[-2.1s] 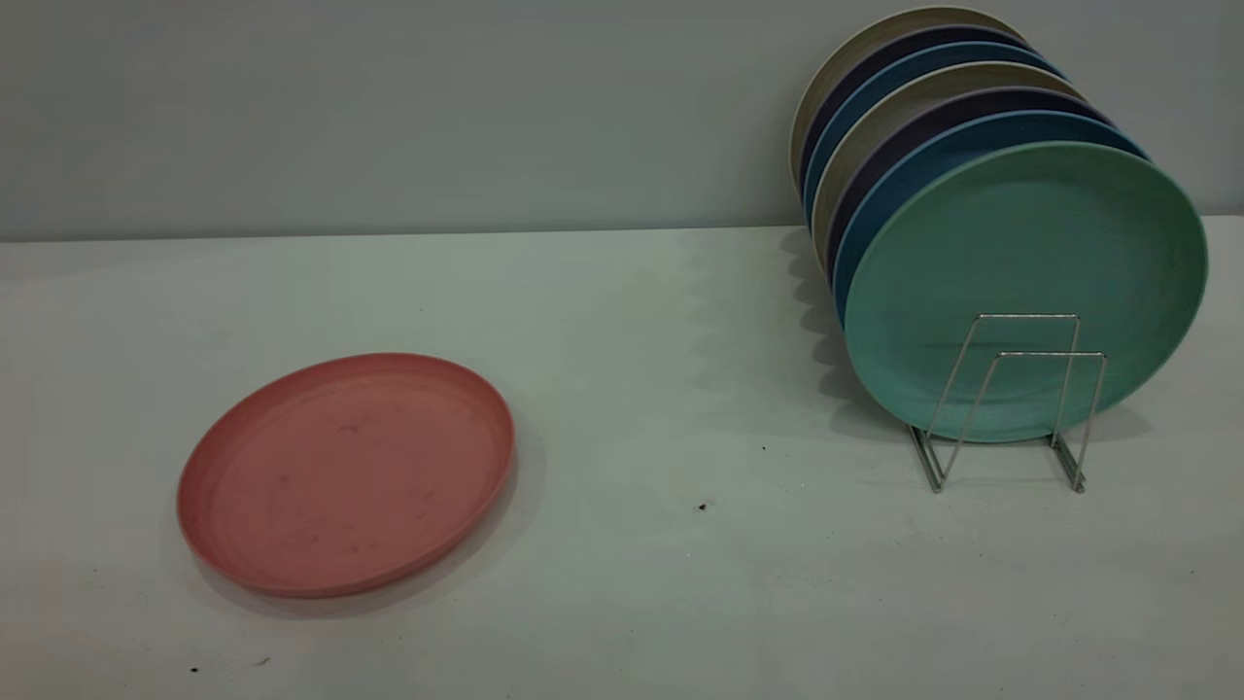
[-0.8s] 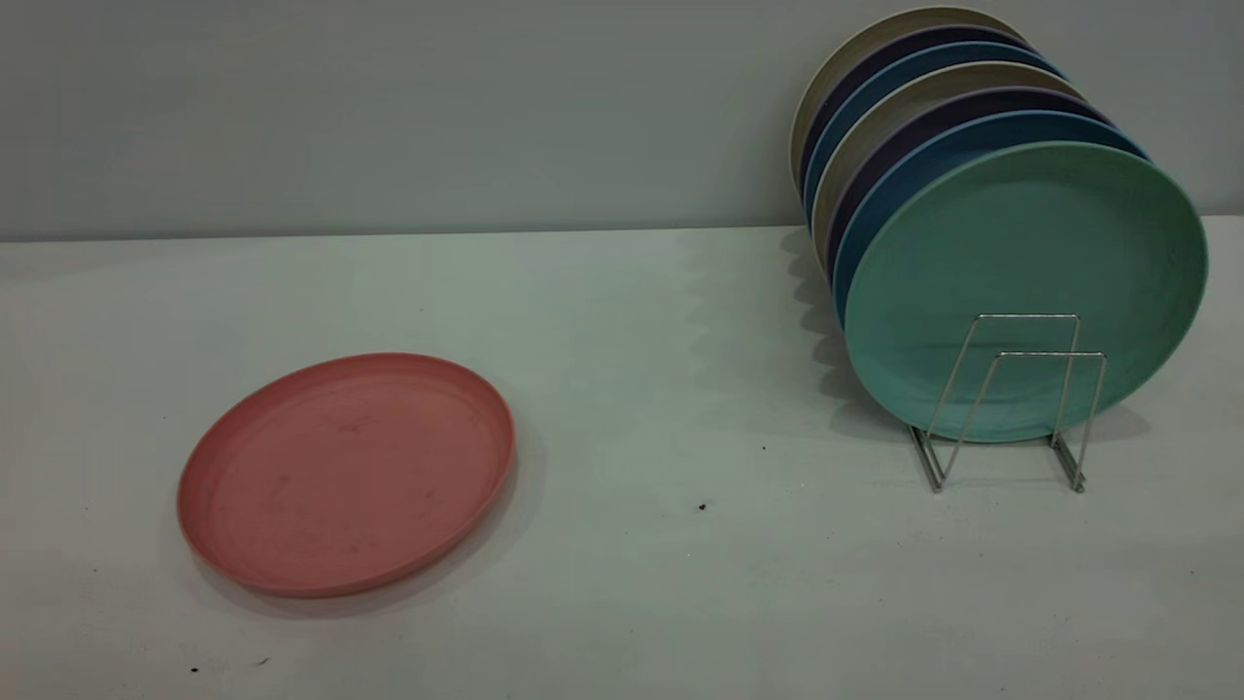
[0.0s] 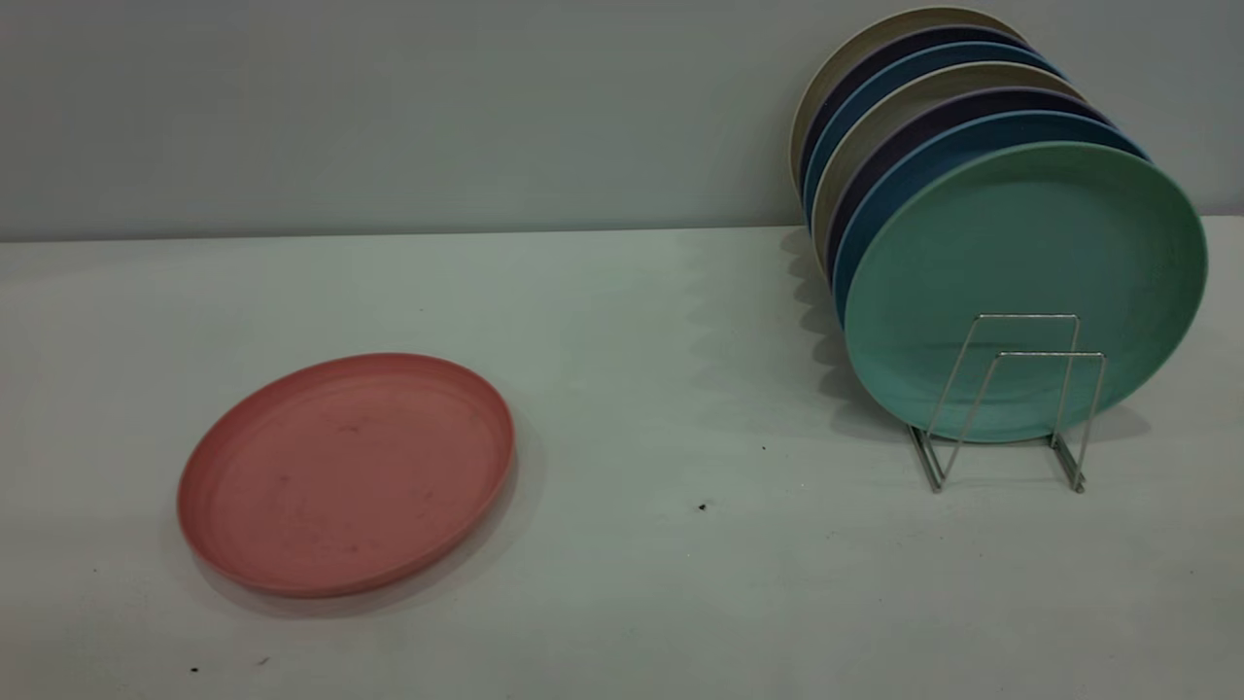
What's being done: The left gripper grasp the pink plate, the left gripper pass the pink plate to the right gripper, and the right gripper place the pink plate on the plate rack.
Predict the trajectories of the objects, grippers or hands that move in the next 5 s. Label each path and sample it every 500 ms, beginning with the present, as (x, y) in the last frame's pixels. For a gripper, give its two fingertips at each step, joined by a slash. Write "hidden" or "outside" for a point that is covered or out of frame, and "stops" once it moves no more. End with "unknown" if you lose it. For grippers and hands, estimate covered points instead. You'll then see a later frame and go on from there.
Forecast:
pink plate: (346, 473) (346, 473) (346, 473) (346, 473) (346, 473) (357, 468) (376, 444) (404, 381) (462, 338) (594, 328) (756, 352)
robot's left gripper: outside outside outside/(83, 364) (109, 533)/(177, 484) (156, 549)/(213, 503) (185, 551)/(231, 510) (221, 527)/(233, 515) (250, 441)/(252, 440) (294, 338)/(296, 337) (428, 351)/(430, 350) (566, 363)/(568, 362)
robot's right gripper: outside outside outside outside outside outside outside outside (1203, 182)/outside (979, 253)/(1031, 263) (916, 317)/(962, 331)

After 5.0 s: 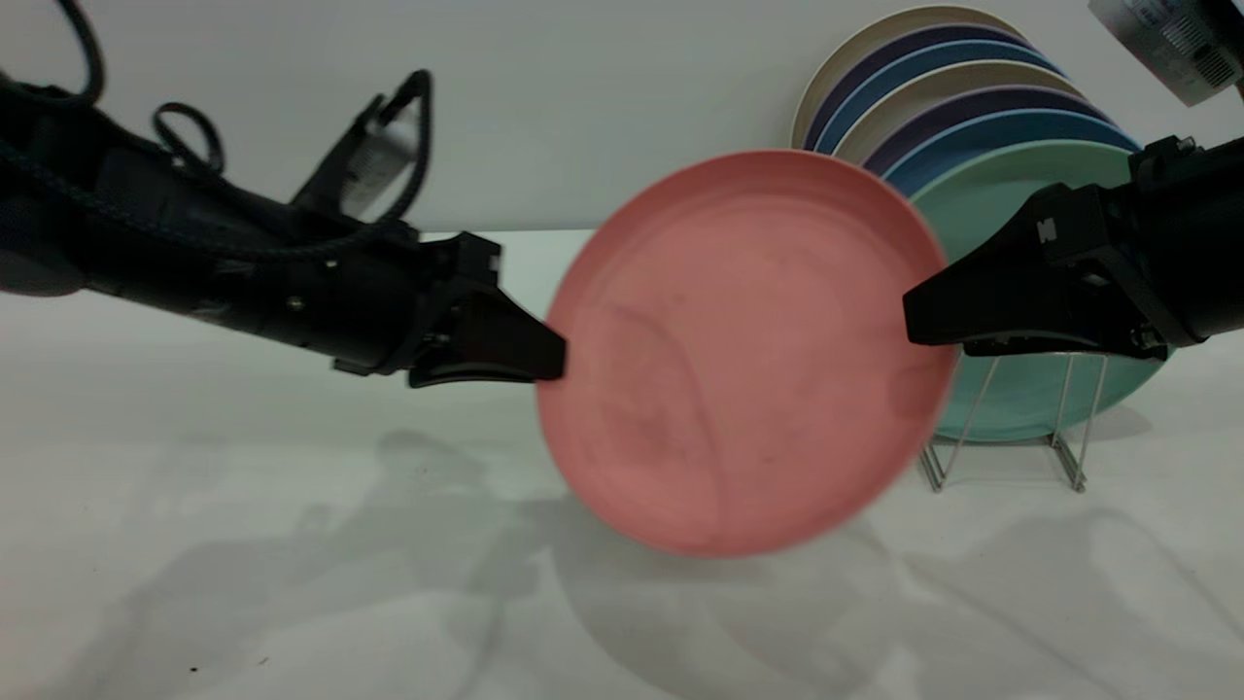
pink plate: (748, 352) (840, 350) (930, 352) (1031, 355) (1109, 330) (1111, 214) (1085, 163) (1080, 168) (1096, 178) (1095, 190) (1072, 217)
robot's left gripper: (556, 361)/(558, 360) (629, 355)/(632, 354) (584, 328)/(600, 312) (358, 318)/(383, 280) (351, 323)/(378, 287) (349, 339)/(376, 305) (342, 348)/(370, 316) (339, 350)/(368, 318) stops
robot's right gripper: (917, 318)/(963, 331) (940, 324)/(954, 328) (964, 355)/(972, 353) (1153, 290)/(1157, 275) (1204, 212)/(1203, 195) (1172, 107)/(1169, 92) (1135, 30)/(1132, 17) (1117, 63)/(1115, 50) (1139, 75)/(1136, 62) (1142, 100)/(1138, 78) (1122, 111)/(1117, 84)

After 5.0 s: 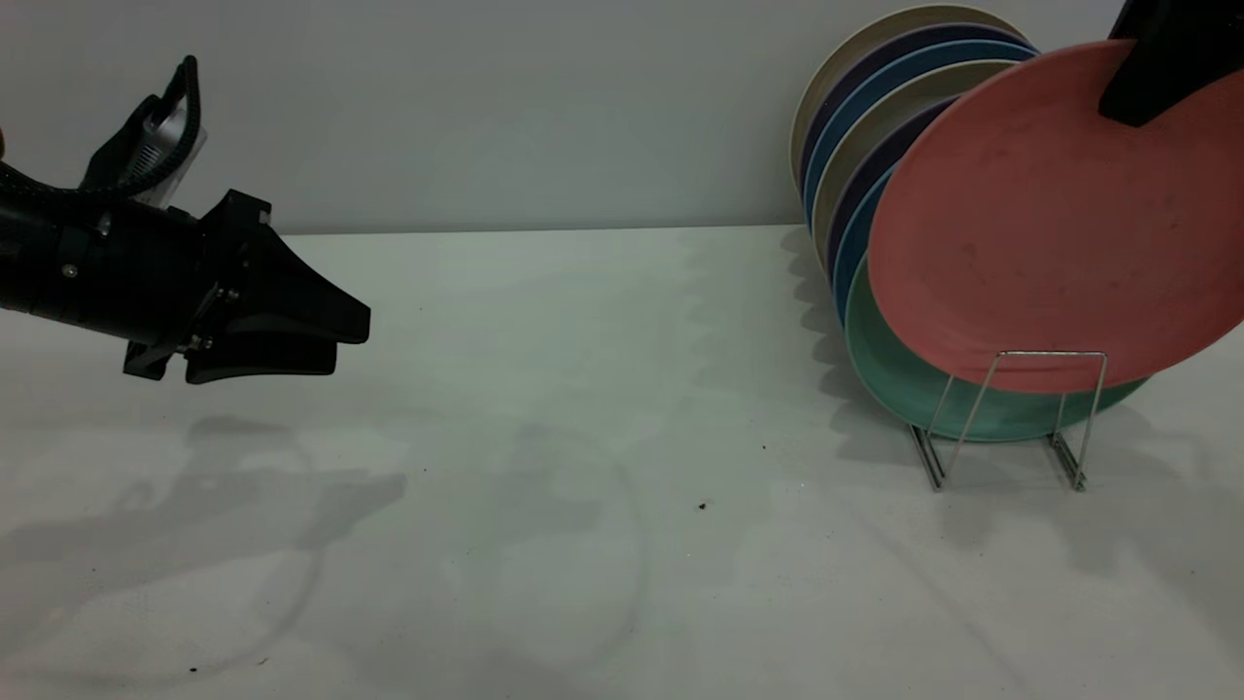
pink plate: (1073, 216) (1062, 227) (1079, 311) (1102, 313) stops
robot's left gripper: (331, 354)/(362, 323) (331, 354)/(362, 323) (331, 354)/(362, 323) (328, 356)/(360, 325) (292, 405)/(330, 378) (85, 284)/(143, 268) outside outside outside outside outside
robot's right gripper: (1121, 109)/(1116, 82) (1124, 129)/(1117, 100) (1112, 139)/(1105, 94) (1108, 142)/(1113, 102) (1144, 166)/(1188, 153) outside outside outside outside outside outside

